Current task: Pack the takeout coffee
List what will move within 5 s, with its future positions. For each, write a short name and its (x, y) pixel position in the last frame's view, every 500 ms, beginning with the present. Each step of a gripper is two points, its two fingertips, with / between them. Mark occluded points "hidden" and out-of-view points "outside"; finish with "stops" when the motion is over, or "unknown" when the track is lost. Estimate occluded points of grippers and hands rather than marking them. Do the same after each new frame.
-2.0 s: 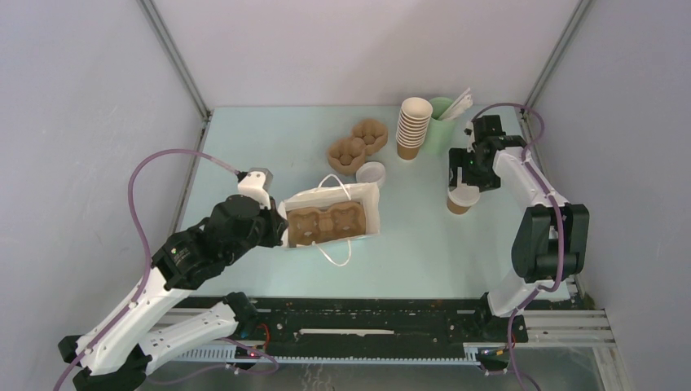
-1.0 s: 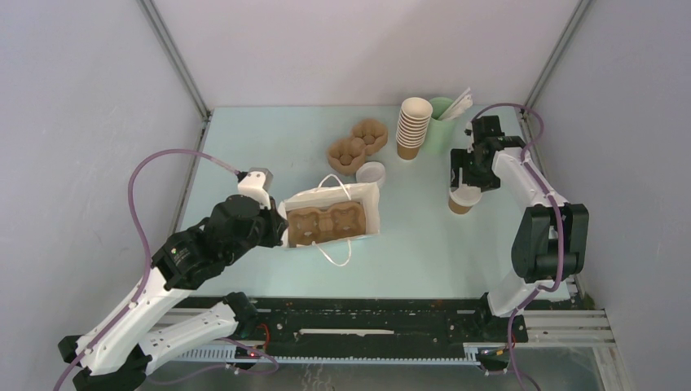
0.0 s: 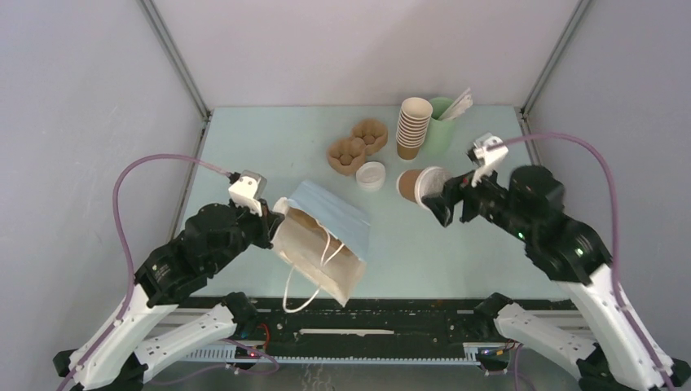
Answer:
light blue paper bag: (322, 240) (320, 236) (318, 232) (314, 226) (308, 219) (308, 216) (312, 218) (314, 220) (316, 220) (323, 222) (329, 228)
brown coffee cup with white lid: (423, 186) (376, 210) (328, 234) (299, 248) hidden hidden hidden hidden hidden hidden hidden
brown pulp cup carrier: (316, 230) (313, 227) (311, 223) (306, 220) (300, 215) (302, 215) (306, 219) (310, 220) (311, 220) (316, 221) (322, 225)
robot's left gripper: (283, 214)/(283, 214) (281, 212)/(281, 212) (276, 214)/(276, 214) (272, 213)/(272, 213) (265, 209)/(265, 209) (268, 206)/(268, 206) (275, 210)/(275, 210) (282, 213)/(282, 213) (283, 216)/(283, 216) (287, 218)/(287, 218) (299, 229)/(299, 229)
robot's right gripper: (424, 195)/(449, 180) (374, 229)/(388, 196) (318, 269)/(327, 226) (310, 273)/(318, 232) (328, 251)/(337, 217) (332, 253)/(338, 219) (319, 251)/(324, 218) (319, 253)/(324, 222) (321, 249)/(328, 220) (321, 250)/(328, 221) (341, 260)/(347, 231)

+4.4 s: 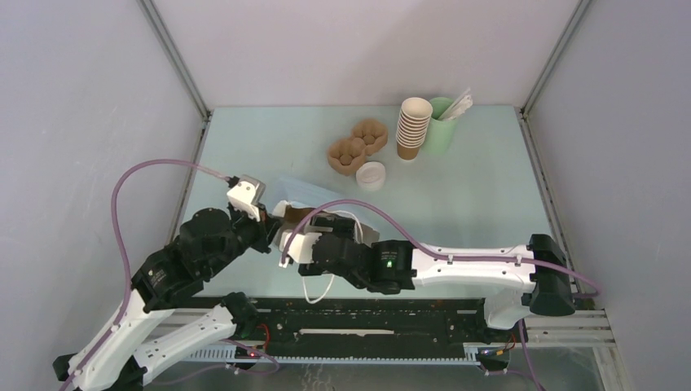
light blue paper bag: (322, 221) (328, 227) (334, 233) (340, 239) (340, 240) (340, 242) (337, 240) (334, 234) (332, 226) stops
brown pulp cup carrier: (315, 220) (322, 224) (328, 229) (334, 232) (333, 233) (333, 235) (334, 240) (334, 238) (334, 232) stops
robot's left gripper: (284, 218)/(284, 218) (299, 229)/(299, 229) (300, 230)/(300, 230) (301, 231)/(301, 231) (300, 231)/(300, 231) (299, 234)/(299, 234) (296, 235)/(296, 235) (287, 229)/(287, 229) (262, 218)/(282, 219) (238, 217)/(264, 216) (228, 221)/(255, 220)
robot's right gripper: (320, 248)/(327, 219) (337, 259)/(344, 229) (352, 267)/(356, 238) (354, 264)/(357, 236) (358, 257)/(361, 230) (357, 255)/(359, 227) (355, 255)/(358, 227) (346, 254)/(349, 227) (343, 250)/(346, 224) (338, 248)/(342, 222) (334, 251)/(337, 227)

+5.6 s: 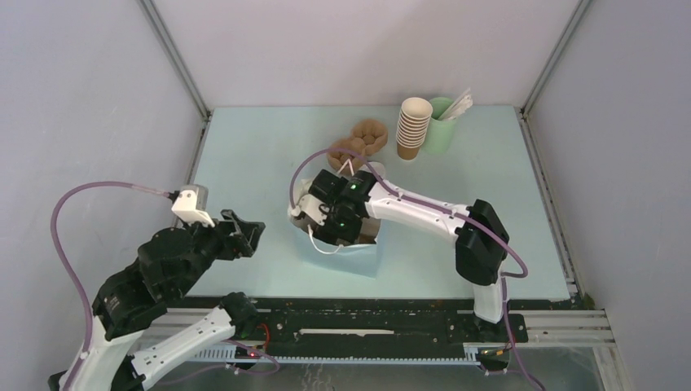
light blue paper bag: (337, 226) (347, 227) (355, 229) (355, 232) (355, 232) (355, 232) (355, 232) (352, 229) (328, 211) (319, 219) (318, 224)
brown coffee cup with white lid: hidden (356, 239) (362, 247) (362, 247) (362, 247) (362, 247) (362, 247) hidden (326, 220) hidden (329, 240)
brown pulp cup carrier: (338, 231) (348, 234) (352, 239) (352, 239) (352, 239) (352, 239) (352, 239) (350, 240) (315, 208) hidden hidden
robot's left gripper: (236, 222)/(263, 222) (254, 215)/(279, 216) (267, 209)/(288, 210) (275, 203)/(297, 203) (285, 192)/(309, 193) (308, 187)/(322, 189) (314, 187)/(317, 187) (312, 184)/(312, 184) (286, 171)/(286, 171) (282, 181)/(282, 181) (284, 189)/(284, 189)
robot's right gripper: (342, 259)/(350, 231) (342, 250)/(354, 222) (337, 239)/(353, 214) (330, 212)/(353, 189) (341, 189)/(369, 166) (363, 205)/(392, 184) (364, 201)/(382, 187) (358, 191)/(359, 191) (335, 182)/(335, 182) (313, 188)/(313, 188) (312, 189)/(312, 189)

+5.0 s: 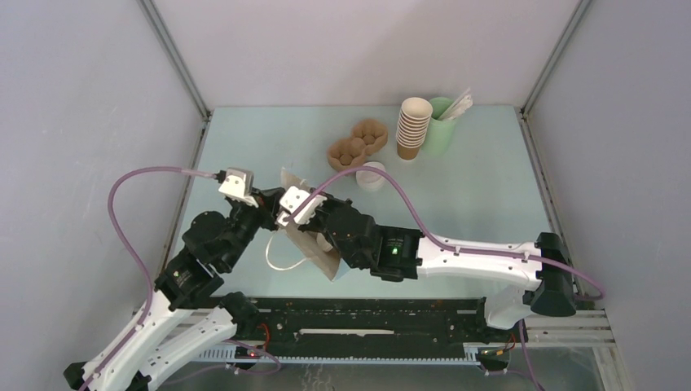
light blue paper bag: (317, 224) (324, 232) (326, 236) (323, 235) (314, 229) (303, 222) (302, 218) (307, 217) (311, 215) stops
brown coffee cup with white lid: (328, 240) (337, 244) (341, 245) (340, 246) (330, 238) (316, 225) hidden hidden (307, 208) hidden (313, 218)
brown pulp cup carrier: hidden (330, 238) (330, 238) (329, 238) (316, 227) (302, 212) (300, 211) (303, 209) (307, 209) hidden hidden
robot's left gripper: (283, 188)/(283, 188) (271, 205)/(285, 206) (261, 205)/(289, 206) (278, 194)/(286, 195) (276, 190)/(276, 190) (270, 184)/(270, 184) (270, 184)/(270, 184) (271, 187)/(271, 187) (274, 195)/(274, 195) (283, 199)/(283, 199) (282, 197)/(282, 197)
robot's right gripper: (312, 189)/(312, 189) (317, 196)/(317, 196) (317, 198)/(317, 198) (318, 199)/(318, 199) (329, 216)/(346, 191) (332, 257)/(352, 222) (283, 244)/(287, 237) (292, 229)/(293, 229) (304, 234)/(308, 226) (319, 229)/(322, 223) (314, 241)/(321, 223)

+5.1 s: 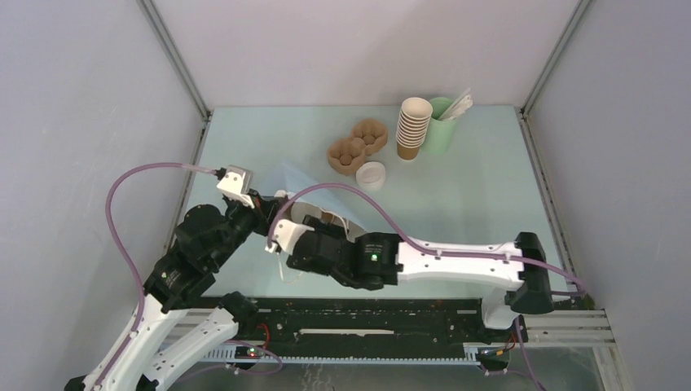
robot's right gripper: (314, 252)/(323, 229) (306, 244)/(309, 238) (304, 232)/(305, 230) (302, 231)/(310, 217) (298, 233)/(302, 223) (298, 238)/(305, 221) (310, 249)/(320, 225) (310, 244)/(323, 215) (305, 232)/(322, 208) (309, 225)/(334, 213) (310, 221)/(334, 214)

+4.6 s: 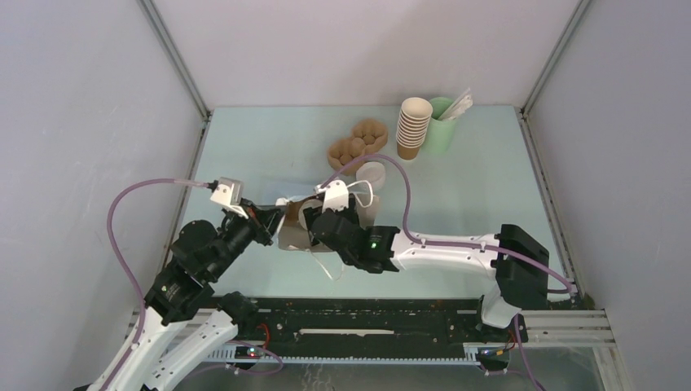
robot's right gripper: (312, 222)/(337, 213) (307, 226)/(331, 217) (300, 247)/(316, 228) (306, 235)/(319, 215) (308, 242)/(316, 220) (311, 248)/(319, 220) (309, 232)/(321, 206) (309, 225)/(323, 200) (309, 223)/(319, 204) stops

